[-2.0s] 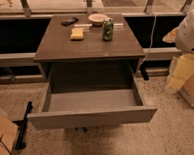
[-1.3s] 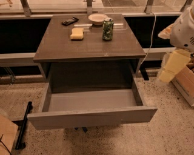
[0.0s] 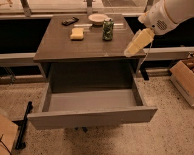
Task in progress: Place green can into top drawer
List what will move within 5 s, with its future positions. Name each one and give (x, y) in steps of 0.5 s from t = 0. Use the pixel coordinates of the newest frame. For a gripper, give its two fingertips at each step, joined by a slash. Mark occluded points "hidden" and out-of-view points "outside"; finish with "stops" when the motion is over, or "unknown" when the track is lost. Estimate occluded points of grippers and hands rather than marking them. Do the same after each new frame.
green can: (108, 29) (108, 29) (108, 29) (108, 29) (108, 29) (108, 29) (108, 29) (107, 29) (109, 28) (112, 25) (112, 23)
robot gripper with yellow fingers: (126, 55)/(128, 49) (114, 41)/(116, 36) (108, 29)/(110, 25) (105, 26)/(107, 21) (104, 25)/(106, 20) (98, 25)/(101, 21) (93, 26)/(98, 21) (96, 27)/(101, 22) (101, 25)/(105, 22) (104, 22)/(108, 19) (103, 20)/(107, 16)

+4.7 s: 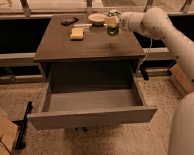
green can: (113, 23) (112, 23) (102, 28) (93, 44) (91, 54) (94, 62) (96, 68) (96, 74) (95, 79) (95, 88) (94, 91)
robot gripper with yellow fingers: (105, 21)/(109, 17) (102, 19)/(106, 16) (92, 24)/(95, 20) (82, 41)/(86, 35) (80, 52)/(85, 46) (83, 60)/(87, 54) (86, 68)/(90, 61) (87, 74)/(91, 67) (86, 80)/(89, 73) (86, 90)/(89, 82) (85, 94)/(88, 85)

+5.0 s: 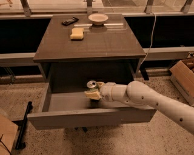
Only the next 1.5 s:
green can: (94, 91) (91, 90) stops
robot gripper with yellow fingers: (85, 94)/(88, 85) (83, 92)/(86, 84) (82, 93)/(86, 83) (81, 93)/(86, 83)

